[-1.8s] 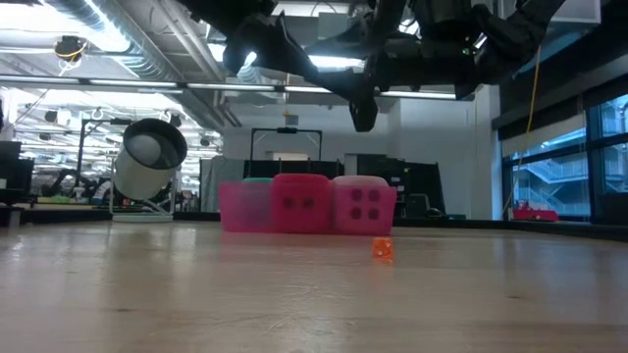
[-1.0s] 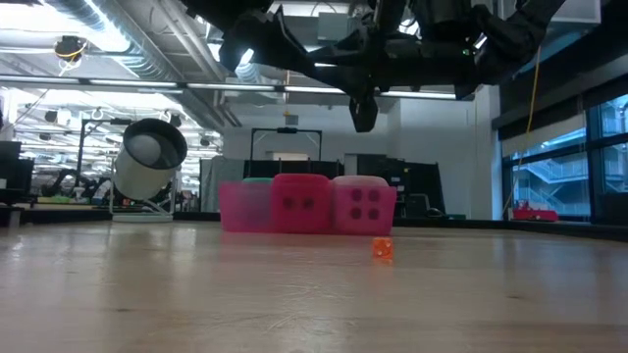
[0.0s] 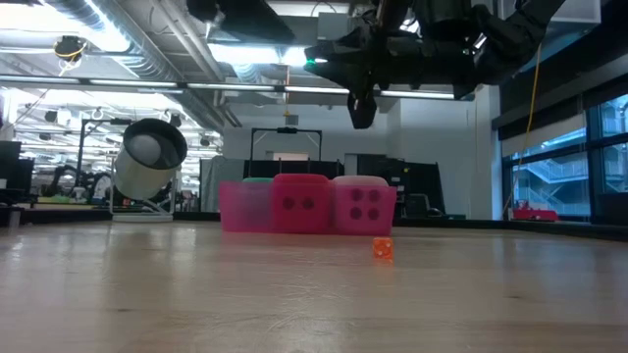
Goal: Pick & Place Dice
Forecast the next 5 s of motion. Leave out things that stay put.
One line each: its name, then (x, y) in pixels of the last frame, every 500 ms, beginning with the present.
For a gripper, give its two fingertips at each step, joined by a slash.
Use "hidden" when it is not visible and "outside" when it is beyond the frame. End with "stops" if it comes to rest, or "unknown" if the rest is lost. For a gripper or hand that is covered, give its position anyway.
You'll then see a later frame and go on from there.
small green die: (310, 60) (322, 37) (347, 91) (369, 139) (375, 159) (367, 163) hidden hidden hidden hidden hidden
robot's left gripper: (289, 29)/(288, 32) (243, 19)/(241, 16) (212, 45)/(210, 40) (207, 42)/(202, 31) (209, 49)/(205, 39) (218, 62)/(215, 52) (221, 59)/(219, 48) (225, 66)/(224, 55) (225, 67)/(224, 56) (225, 67)/(224, 57) (223, 71)/(223, 62)
robot's right gripper: (305, 56)/(304, 64) (321, 17)/(318, 24) (336, 84)/(337, 88) (373, 147)/(375, 149) (375, 149)/(376, 149) (357, 174)/(358, 175) (358, 190)/(358, 190) (359, 196)/(359, 195) (359, 206)/(360, 205) (357, 205)/(358, 204) (357, 187)/(359, 185)

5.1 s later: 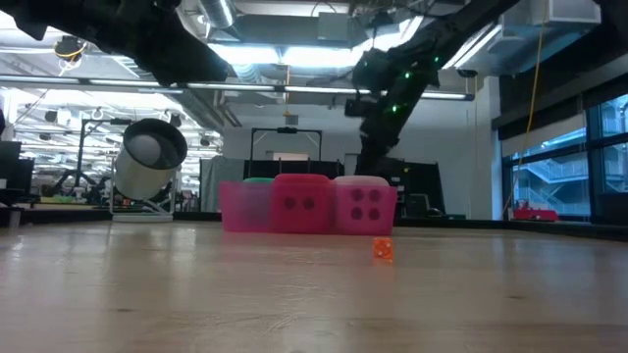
robot's left gripper: (223, 71)/(222, 62) (223, 72)/(222, 63) (222, 75)/(222, 66) (222, 76)/(222, 65) (226, 71)/(227, 58) (266, 91)/(269, 76) (315, 63)/(319, 42) (367, 60)/(376, 36) (394, 50)/(406, 25) stops
robot's right gripper: (355, 177)/(357, 175) (345, 100)/(348, 104) (384, 64)/(385, 72) (444, 17)/(437, 35) (543, 32)/(520, 65) outside outside outside outside outside outside

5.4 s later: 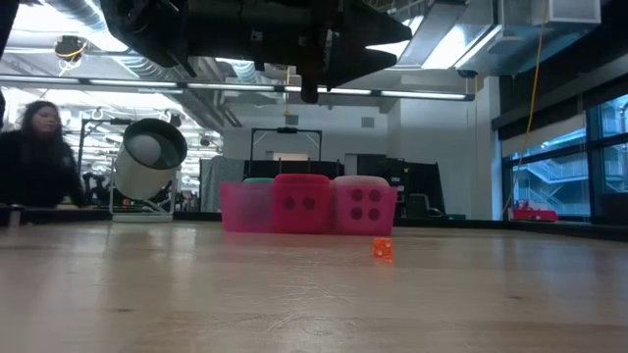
small yellow die: hidden hidden hidden hidden hidden hidden hidden (518, 45) (455, 26) (372, 29) (353, 31)
robot's left gripper: (394, 49)/(406, 24) (396, 45)/(407, 18) (397, 47)/(408, 20) (396, 46)/(408, 19) (396, 47)/(408, 19) (396, 47)/(408, 19) (396, 47)/(408, 19) (396, 49)/(407, 23) (362, 37)/(369, 13) outside (336, 29)/outside
robot's right gripper: outside outside outside outside outside outside outside outside (468, 28)/(460, 31) (378, 31)/(376, 31) (352, 34)/(352, 32)

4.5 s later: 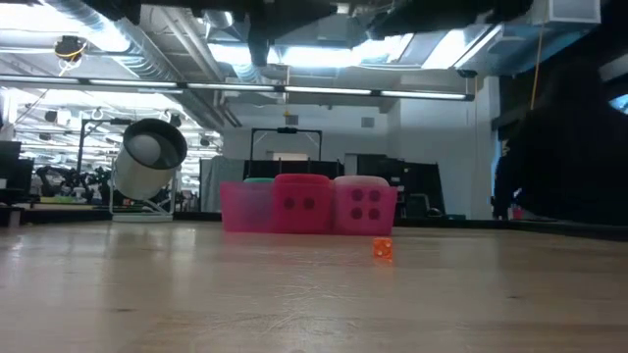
small yellow die: (372, 29) (353, 31) (343, 19) (334, 28) (334, 33) (334, 33) (334, 30) (335, 29) (336, 30) (338, 41) (339, 37)
robot's left gripper: outside (336, 29)/outside (339, 31)/outside (340, 25)/outside (340, 23)/outside (339, 30)/(342, 2) (339, 27)/(342, 8) (340, 22)/(342, 3) (341, 17)/outside outside outside
robot's right gripper: (378, 31)/(376, 31) (352, 34)/(352, 32) (340, 21)/(340, 20) (331, 29)/(330, 27) (330, 36)/(330, 33) (330, 36)/(331, 33) (332, 34)/(332, 31) (333, 36)/(333, 33) (333, 37)/(333, 35) (335, 47)/(334, 44) (337, 50)/(336, 46)

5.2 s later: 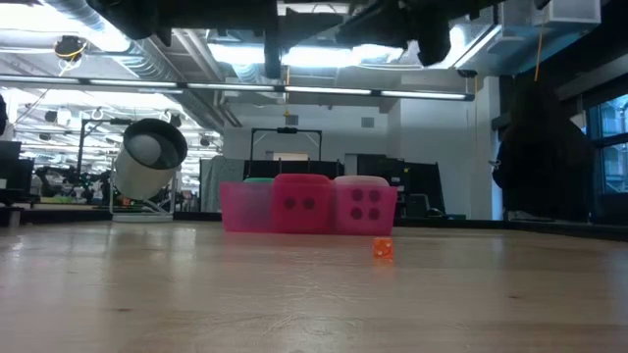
small yellow die: (339, 35) (339, 30) (337, 24) (336, 21) (335, 24) (331, 24) (327, 24) (302, 41) (277, 84) hidden hidden
robot's left gripper: (340, 8)/outside (340, 20)/outside (339, 28)/outside (339, 31)/(343, 4) (340, 26)/(341, 13) (340, 22)/(341, 17) (334, 18)/(335, 14) (302, 36)/(304, 34) (278, 84)/(279, 83) (250, 133)/(251, 133) (255, 159)/(256, 158)
robot's right gripper: (338, 40)/(338, 37) (336, 30)/(336, 27) (335, 25)/(335, 21) (333, 22)/(333, 18) (333, 23)/(333, 19) (332, 22)/(333, 15) (338, 8)/outside outside (444, 8)/(441, 20) (459, 10)/(450, 28) (467, 31)/(457, 52)

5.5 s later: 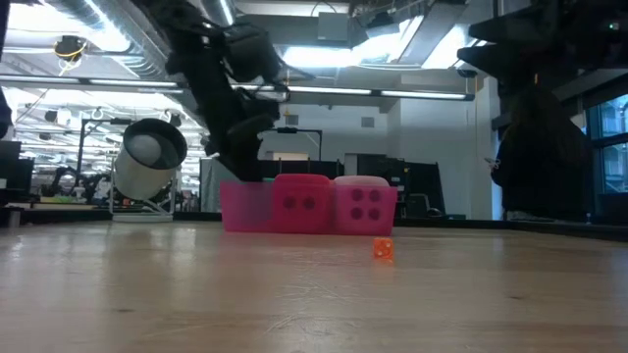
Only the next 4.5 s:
robot's left gripper: (254, 187)/(256, 187) (254, 207)/(255, 207) (249, 207)/(253, 208) (253, 191)/(259, 191) (273, 104)/(278, 99) (245, 73)/(250, 70) (283, 94)/(289, 91) (252, 17)/(249, 1) (226, 40)/(220, 23) (222, 48)/(215, 32)
robot's right gripper: (470, 31)/(458, 53) (471, 33)/(458, 54) (471, 35)/(458, 57) (471, 36)/(458, 57) (470, 39)/(458, 60) (464, 28)/(457, 50) (467, 19)/(457, 44) outside/(457, 24) (414, 77)/(402, 97) (386, 186)/(375, 193)

